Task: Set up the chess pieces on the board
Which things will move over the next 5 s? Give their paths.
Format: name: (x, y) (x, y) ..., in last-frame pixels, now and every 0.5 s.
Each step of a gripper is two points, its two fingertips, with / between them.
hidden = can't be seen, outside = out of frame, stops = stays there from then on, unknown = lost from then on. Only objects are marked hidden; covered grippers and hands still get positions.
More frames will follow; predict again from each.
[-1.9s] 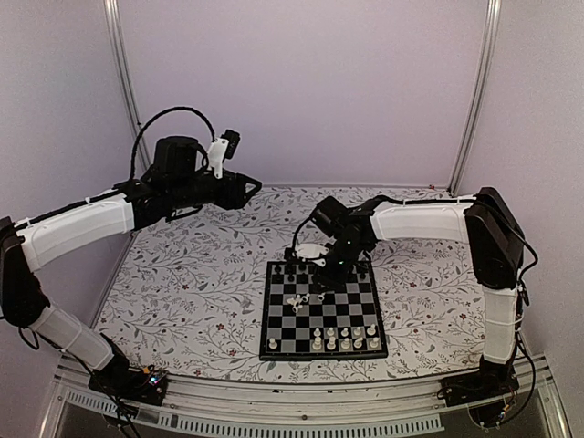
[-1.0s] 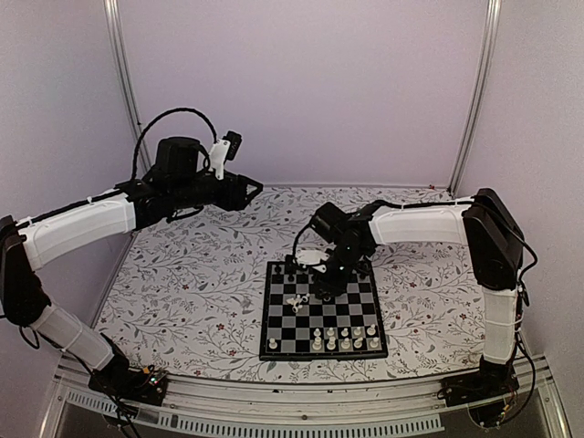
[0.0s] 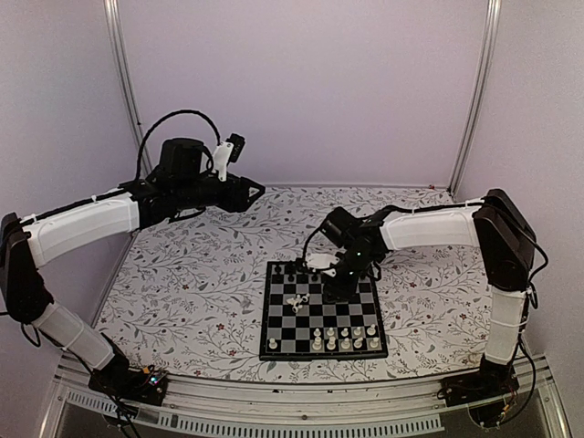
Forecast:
white pawn: hidden hidden hidden hidden (333, 269) (336, 258) (339, 250) (339, 250) (329, 255) hidden hidden
robot's left gripper: (246, 185)/(264, 190) (247, 185)/(265, 191) (248, 186)/(266, 192) (248, 186)/(266, 192) (265, 198)/(278, 200) (316, 234)/(327, 236) (330, 241)/(337, 242) (337, 246)/(340, 246) (340, 248)/(341, 248) (316, 290)/(317, 291) (303, 328)/(303, 330)
robot's right gripper: (328, 300)/(332, 286) (337, 295)/(341, 284) (338, 293)/(341, 286) (337, 292)/(338, 288) (342, 257)/(342, 253) (344, 257)/(343, 253) (343, 255)/(342, 251) (343, 254)/(342, 250) (343, 259)/(342, 245) (361, 251)/(364, 231) (361, 256)/(365, 236)

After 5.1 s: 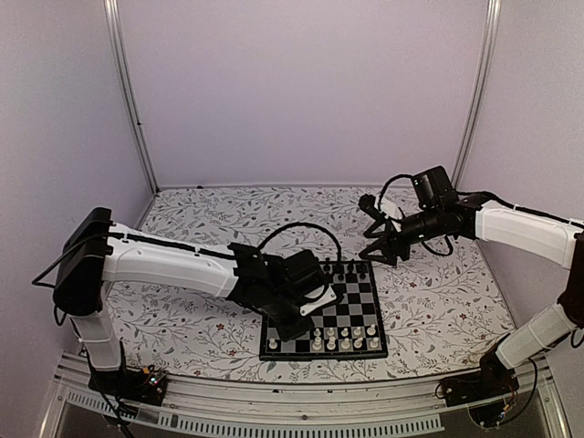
robot's left gripper: (303, 327)/(304, 328) (304, 329)/(305, 331) (304, 329)/(305, 332) (302, 323)/(307, 333) (279, 270)/(295, 278) (280, 274)/(293, 279) (295, 292)/(304, 297) (300, 293)/(303, 295) (299, 297)/(301, 298) (301, 296)/(302, 297) (304, 293)/(305, 294)

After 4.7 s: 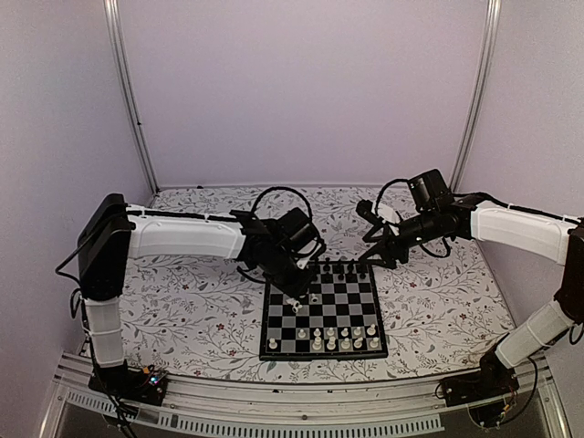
white pawn: (302, 296) hidden hidden hidden hidden hidden (287, 332) stops
robot's left gripper: (303, 292)/(305, 293) (297, 309)/(299, 311) (292, 326)/(294, 328) (291, 329)/(293, 331) (289, 331)/(291, 332) (287, 320)/(295, 328) (267, 202)/(283, 209) (231, 202)/(246, 206) (239, 201)/(253, 203) stops
robot's right gripper: (360, 261)/(365, 240) (360, 261)/(364, 241) (360, 262)/(365, 242) (360, 263)/(365, 243) (360, 264)/(364, 244) (360, 267)/(364, 248) (338, 282)/(340, 266) (317, 293)/(321, 280) (310, 299)/(315, 285) (310, 302)/(317, 287) (315, 300)/(320, 288)

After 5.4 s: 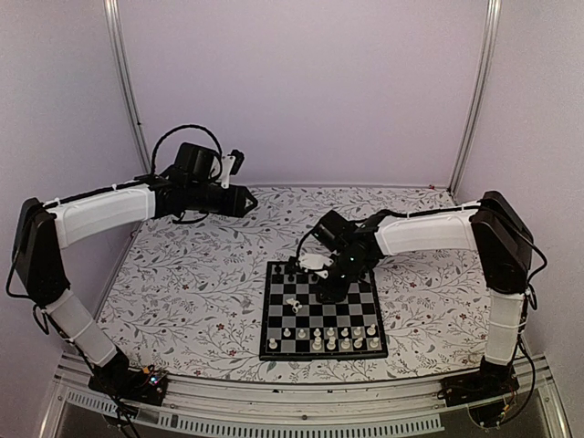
white pawn: hidden hidden hidden (317, 263) (316, 266) (316, 263) (311, 264) (296, 274) (281, 283) hidden (276, 335)
robot's left gripper: (242, 202)/(256, 204) (244, 202)/(257, 203) (246, 204)/(259, 205) (279, 227)/(288, 226) (307, 249)/(313, 245) (315, 255)/(319, 251) (317, 258)/(320, 255) (319, 259)/(320, 258) (293, 254)/(294, 255) (271, 302)/(273, 303) (277, 322)/(278, 323)
robot's right gripper: (320, 300)/(324, 289) (322, 298)/(326, 290) (324, 294)/(325, 290) (322, 270)/(323, 265) (320, 272)/(321, 267) (320, 268)/(321, 264) (321, 266)/(321, 262) (321, 271)/(323, 257) (364, 253)/(371, 232) (369, 258)/(376, 237) (369, 259)/(376, 238)

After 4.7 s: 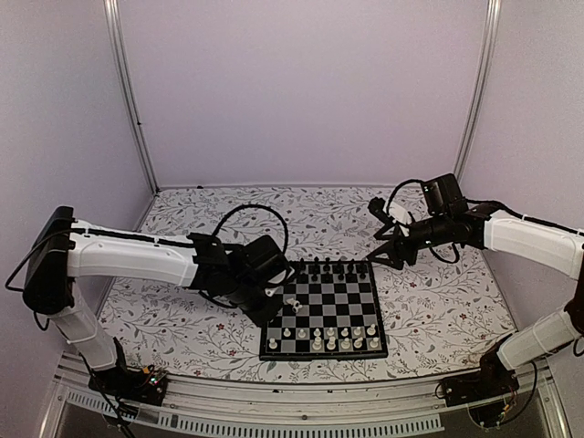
white bishop: (371, 329) (371, 329) (371, 329) (371, 329) (371, 329) (371, 329) (371, 329) (366, 323) (355, 310) (343, 297) (325, 310)
robot's left gripper: (272, 313)/(273, 314) (278, 327)/(279, 328) (278, 326)/(279, 327) (279, 325)/(280, 326) (277, 324)/(280, 327) (272, 320)/(280, 328) (291, 241)/(308, 255) (287, 187)/(307, 196) (277, 202)/(295, 211) (271, 197)/(290, 206) (246, 178)/(267, 185)
robot's right gripper: (369, 258)/(376, 237) (369, 259)/(376, 239) (368, 260)/(375, 239) (368, 261)/(375, 241) (368, 261)/(375, 241) (369, 264)/(375, 243) (375, 293)/(376, 275) (372, 326)/(370, 309) (372, 326)/(372, 322) (355, 294)/(355, 292) (308, 325)/(307, 322)

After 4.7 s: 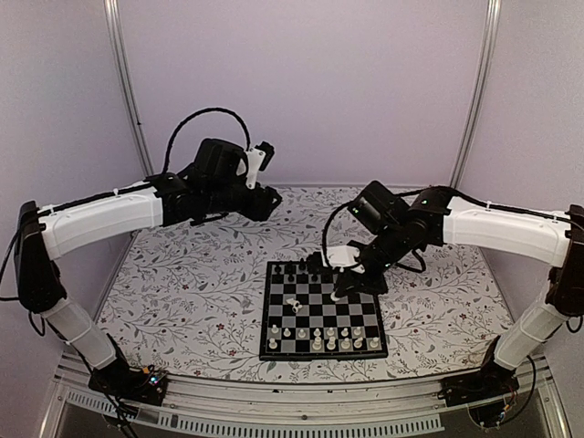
white bishop: (336, 295) (320, 317) (304, 339) (301, 344) stops
white knight: (292, 302) hidden hidden hidden hidden hidden (292, 302) (292, 302) (291, 301) (292, 299) (300, 288)
white pawn: (297, 308) hidden hidden hidden hidden hidden (297, 308) (297, 309) (299, 310) (307, 310) (313, 305)
robot's left gripper: (259, 191)/(279, 200) (246, 178)/(267, 185) stops
robot's right gripper: (337, 295)/(337, 292) (302, 334)/(301, 331) (299, 342)/(298, 340) (301, 345)/(300, 343) (302, 348)/(299, 341) (296, 321)/(292, 307) (296, 295)/(296, 284) (295, 304)/(297, 295) (295, 304)/(297, 295) (298, 305)/(300, 296) (303, 303)/(304, 296)

